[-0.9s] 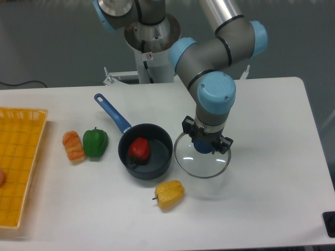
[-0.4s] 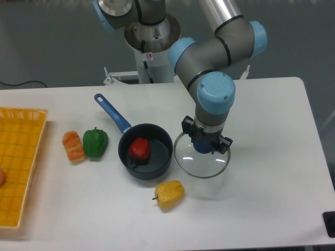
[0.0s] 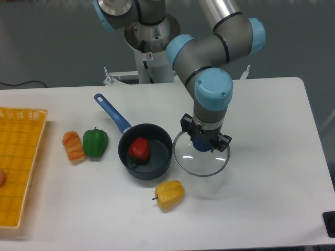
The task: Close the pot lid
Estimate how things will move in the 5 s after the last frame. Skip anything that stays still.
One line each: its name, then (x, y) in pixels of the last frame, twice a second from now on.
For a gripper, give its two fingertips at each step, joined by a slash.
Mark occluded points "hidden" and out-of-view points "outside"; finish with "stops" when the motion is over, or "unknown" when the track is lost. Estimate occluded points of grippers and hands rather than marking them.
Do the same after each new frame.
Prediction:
glass pot lid with blue knob: (202, 153) (195, 152) (174, 152) (157, 146) (152, 145) (148, 145) (148, 146) (147, 146) stops
gripper: (211, 149)/(196, 140) (206, 148)/(190, 140) (185, 150)/(169, 142) (164, 142)/(149, 134) (158, 142)/(144, 134) (155, 143)/(141, 135) (155, 143)/(140, 135) (156, 144)/(141, 136) (153, 145)/(138, 137) stops

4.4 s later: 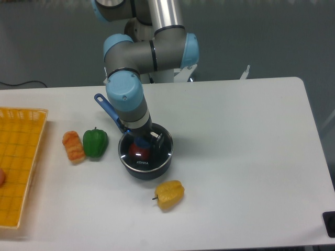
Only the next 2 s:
gripper: (153, 145)/(138, 137) (153, 146)/(138, 138) (152, 147)/(135, 137) (154, 148)/(132, 136) (159, 150)/(135, 137)

